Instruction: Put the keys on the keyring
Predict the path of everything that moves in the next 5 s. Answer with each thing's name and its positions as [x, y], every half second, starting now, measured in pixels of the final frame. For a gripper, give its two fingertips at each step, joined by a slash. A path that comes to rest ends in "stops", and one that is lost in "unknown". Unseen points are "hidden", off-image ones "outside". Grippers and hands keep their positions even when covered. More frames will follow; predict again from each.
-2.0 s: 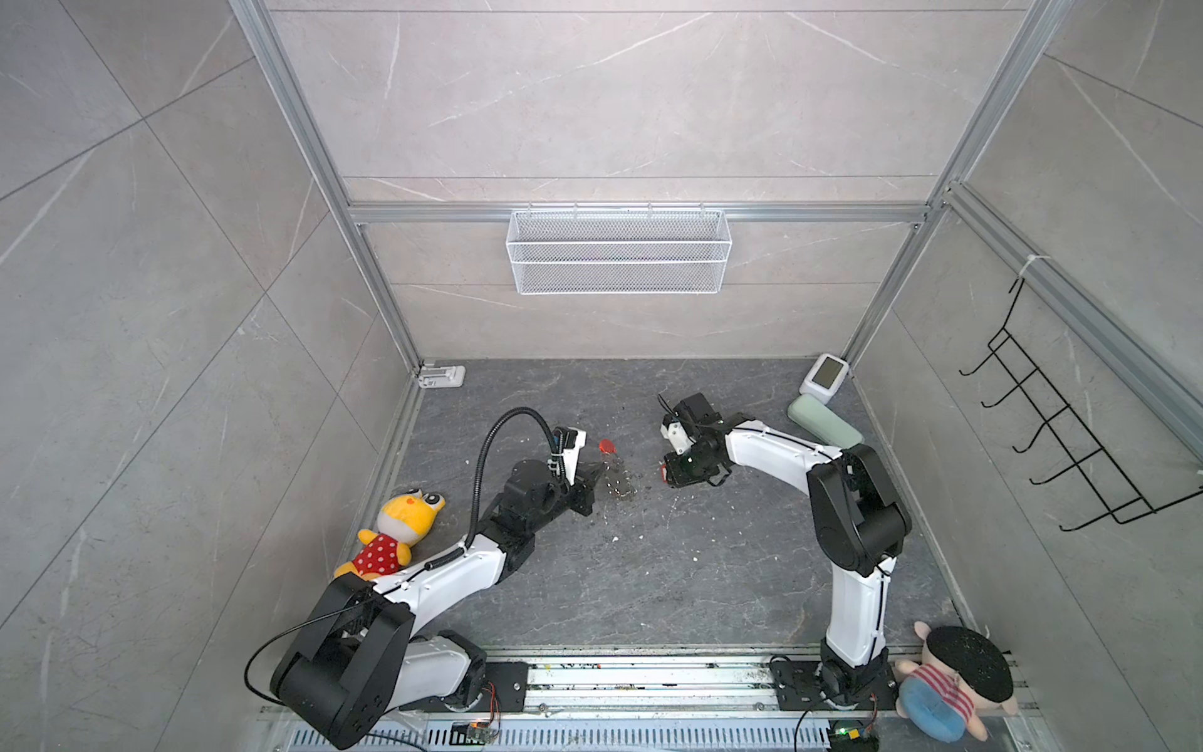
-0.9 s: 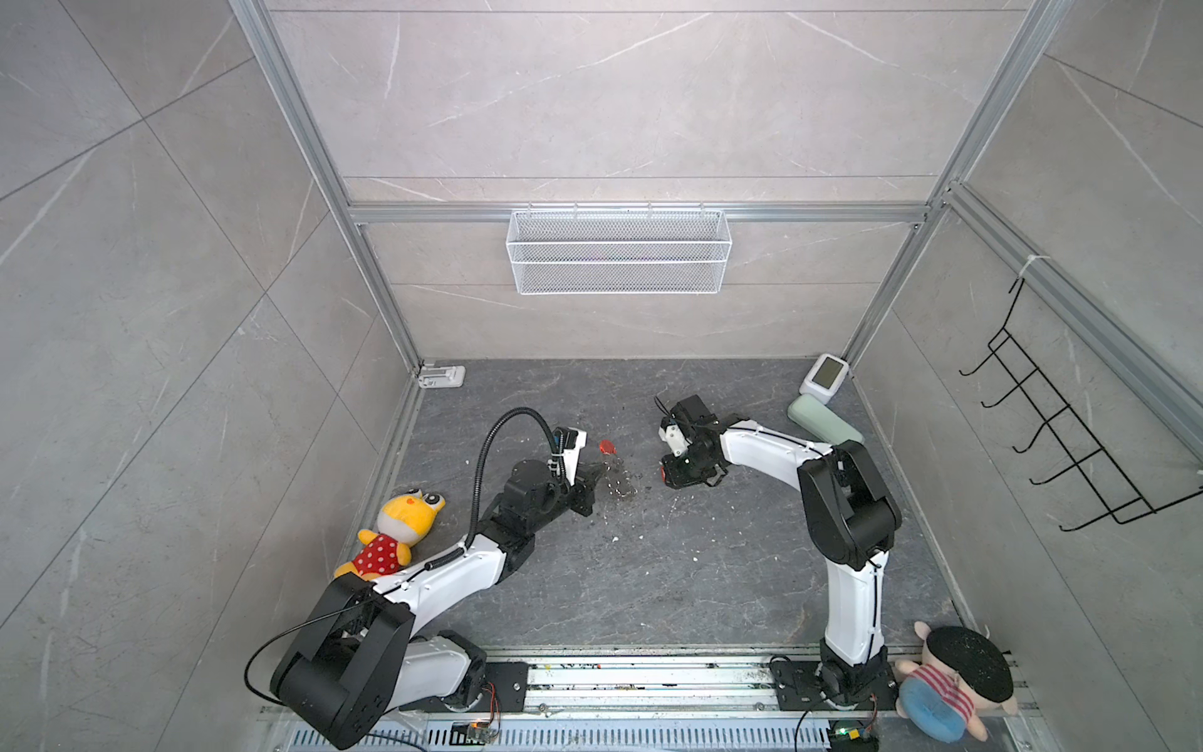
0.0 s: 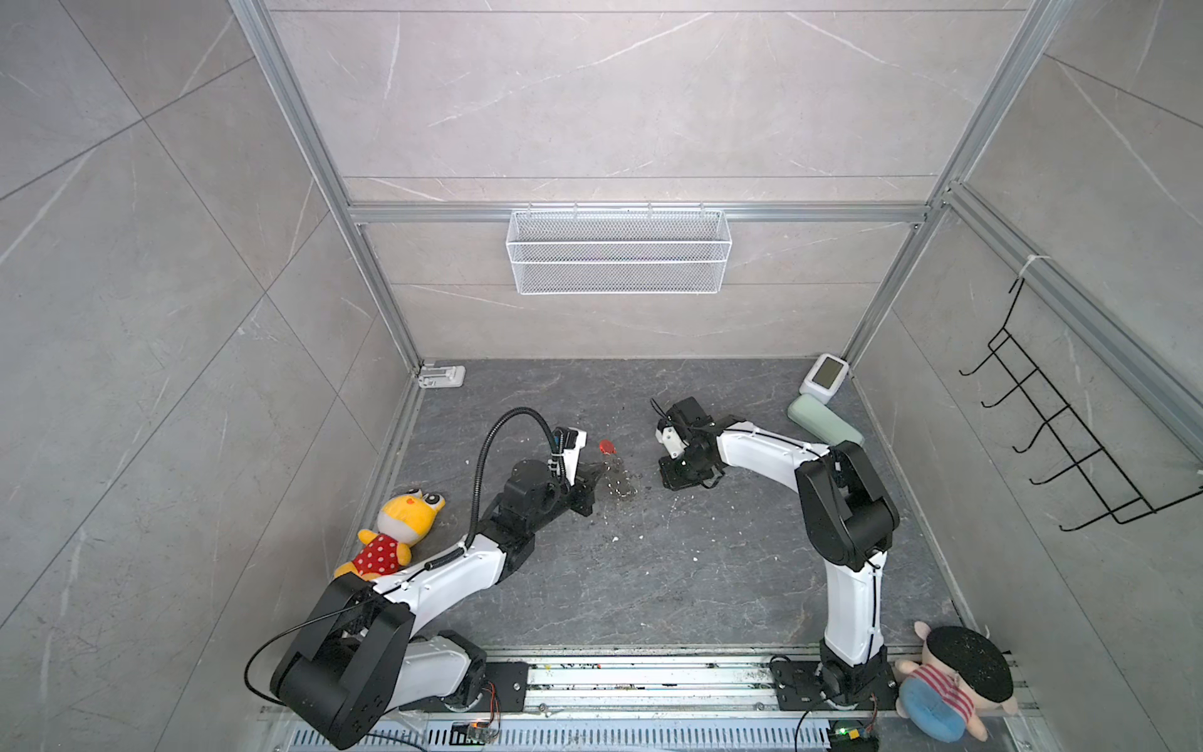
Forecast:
metal keyring holder with red handle: [607, 470] [607, 470] [602, 470] [582, 470] [616, 434] [630, 442] [633, 439] [642, 459] [648, 449] stops
red-headed key: hidden hidden hidden [656, 444] [654, 422] [662, 447] [655, 443] [651, 434] [647, 414] stops
robot's left gripper: [603, 467]/[603, 467] [603, 467]/[603, 467] [603, 466]/[603, 466] [587, 435]/[587, 435] [609, 409]/[609, 409] [626, 422]/[626, 422] [639, 409]/[639, 409] [644, 423]/[644, 423] stops
robot's right gripper: [665, 485]/[672, 483] [665, 485]/[672, 483] [668, 485]/[668, 485] [666, 438]/[666, 438] [654, 420]/[654, 420] [673, 442]/[673, 442] [656, 435]/[656, 435] [653, 426]/[653, 426] stops

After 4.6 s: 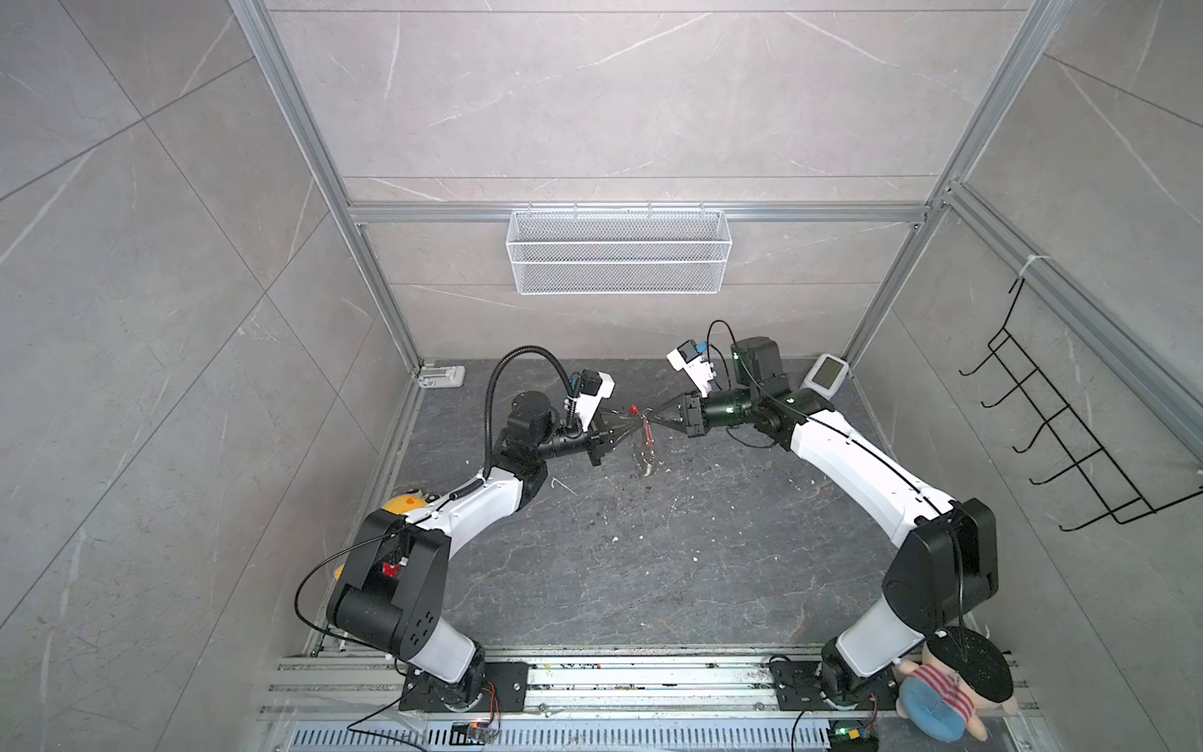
metal keyring holder with red handle: [645, 444] [645, 445] [637, 453] [626, 473] [624, 479] stops
robot's left gripper: [643, 424]/[643, 424] [642, 419]/[642, 419] [643, 405]/[643, 405] [643, 391]/[643, 391] [653, 428]/[657, 433] [662, 474]/[662, 474] [663, 480]/[663, 481] [667, 497]/[667, 497] [663, 490]/[664, 492] [667, 465]/[667, 466] [660, 467]/[668, 471]
robot's right gripper: [649, 416]/[649, 416] [654, 422]/[654, 422] [653, 416]/[653, 416] [653, 424]/[653, 424] [706, 457]/[706, 457] [713, 492]/[713, 492] stops

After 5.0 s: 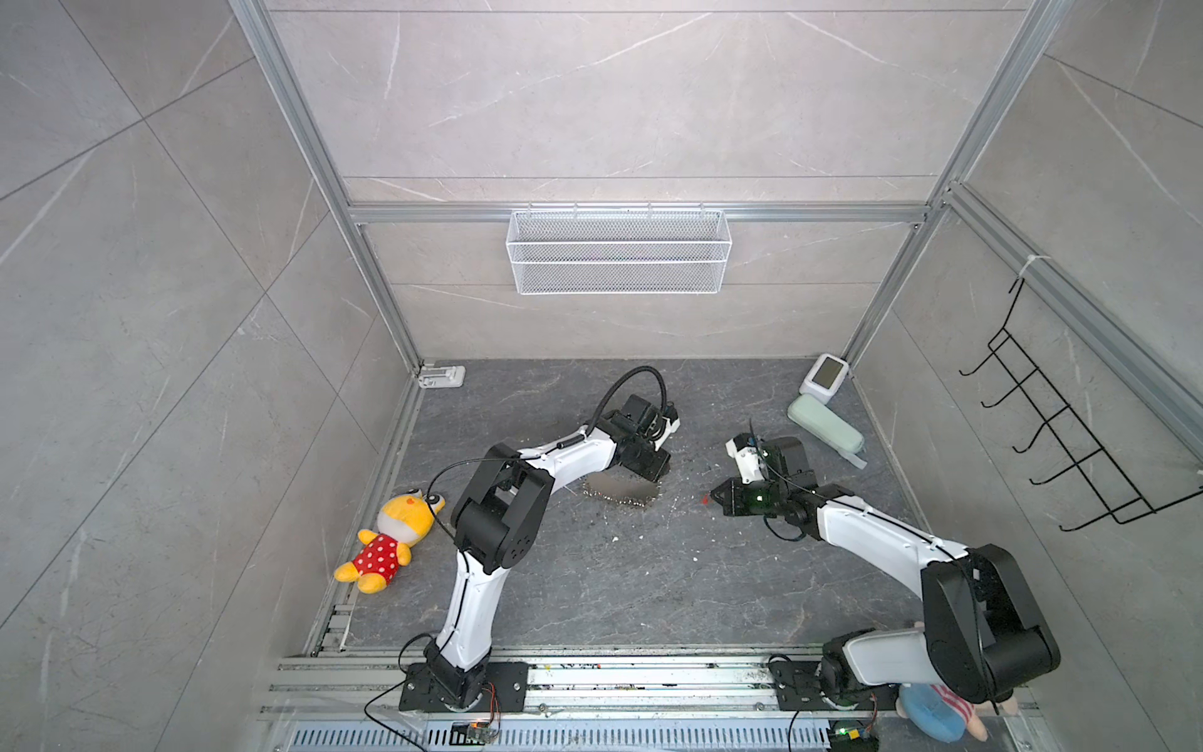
metal keyring holder with red handle: [622, 483] [624, 483] [624, 483] [630, 487] [633, 489] [632, 475] [611, 459] [606, 456] stops
robot's left gripper: [660, 467]/[668, 471] [659, 477]/[669, 482] [660, 478]/[668, 482] [660, 482]/[670, 487] [659, 484]/[669, 490] [658, 472]/[658, 472] [625, 448]/[625, 448] [629, 449]/[637, 449] [633, 440]/[641, 441] [625, 442]/[630, 443] [633, 451]/[640, 454]

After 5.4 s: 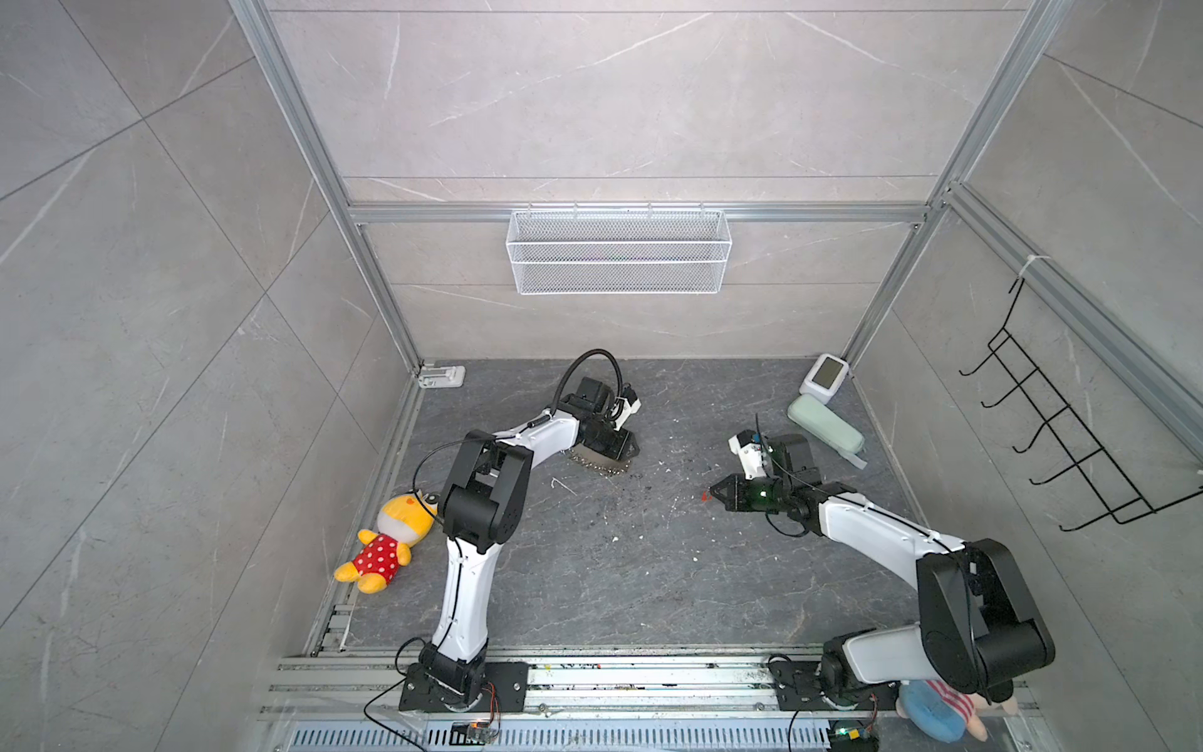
metal keyring holder with red handle: [600, 451] [601, 451] [604, 452] [620, 446] [668, 408] [660, 393] [660, 400] [657, 403] [665, 415] [650, 408] [650, 408]
red-headed key: hidden hidden hidden hidden hidden [675, 421] [675, 413] [668, 390] [660, 384] [658, 372] [656, 372]
red-headed key: [707, 496] [707, 496] [706, 495] [699, 478] [679, 435] [671, 429] [675, 412] [673, 397] [664, 398] stops
robot's left gripper: [627, 448]/[638, 453] [631, 453]/[641, 457] [636, 456]/[636, 456] [641, 448]/[641, 448] [650, 385]/[650, 385] [647, 369]/[647, 369] [647, 362]/[647, 362] [649, 361]/[649, 361] [660, 382]/[660, 382] stops
robot's right gripper: [712, 491]/[712, 491] [711, 491]/[711, 491] [711, 491]/[711, 491] [700, 471]/[700, 471] [681, 419]/[681, 419] [684, 412]/[684, 412] [680, 398]/[680, 398] [680, 386]/[680, 386] [662, 383]/[662, 383] stops

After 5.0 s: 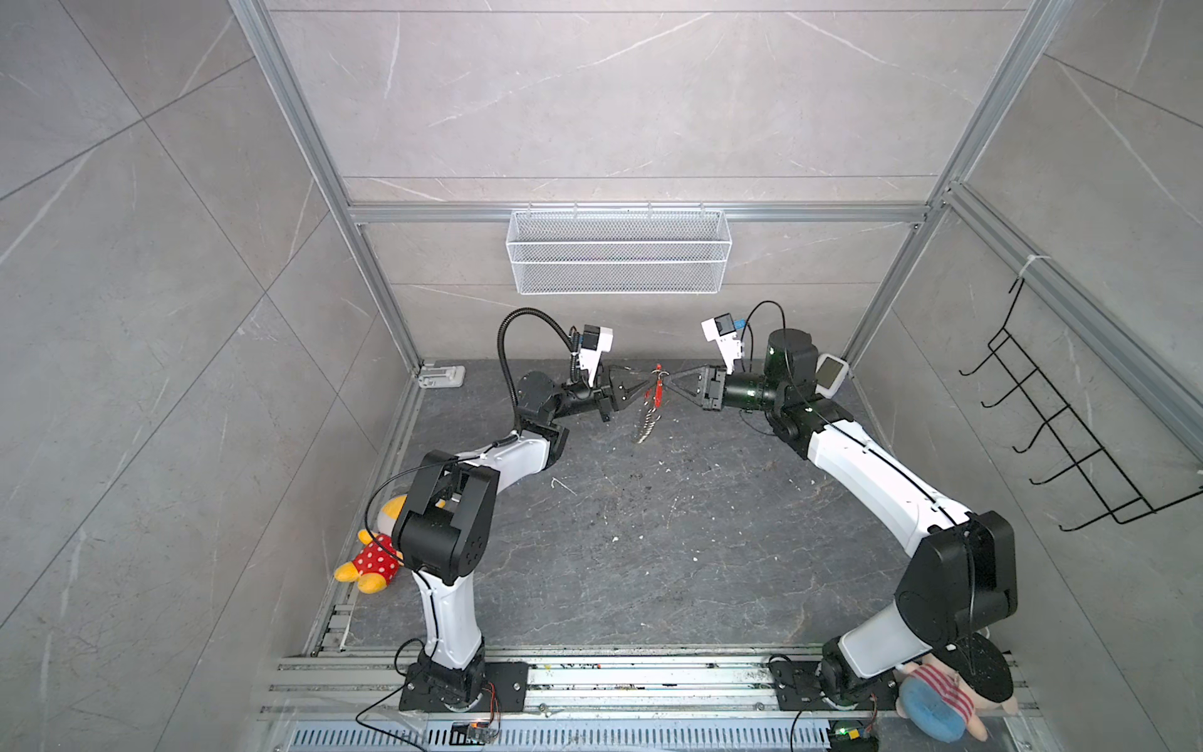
metal keyring holder with red handle: [650, 408] [655, 417] [664, 415] [660, 430] [657, 439] [656, 439] [652, 428] [649, 418] [647, 417] [649, 425] [655, 435]
red-headed key: [656, 372] [658, 375] [658, 372] [654, 389] [651, 399] [652, 400] [650, 388] [649, 379] [651, 377] [656, 387] [666, 401]
red-headed key: [660, 391] [673, 396] [697, 429] [695, 444] stops
robot's left gripper: [659, 379]/[659, 379] [663, 381]/[663, 381] [660, 381]/[660, 381] [658, 404]/[658, 404] [657, 409]/[657, 409] [655, 412]/[655, 412] [649, 393]/[649, 393] [649, 388]/[649, 388] [649, 386]/[649, 386] [637, 374]/[637, 375] [631, 378]/[632, 380]
robot's right gripper: [664, 380]/[664, 380] [673, 384]/[673, 384] [698, 419]/[698, 419] [713, 471]/[713, 471] [701, 455]/[715, 456] [693, 419]/[698, 419] [664, 393]/[665, 392] [651, 389]/[651, 388] stops

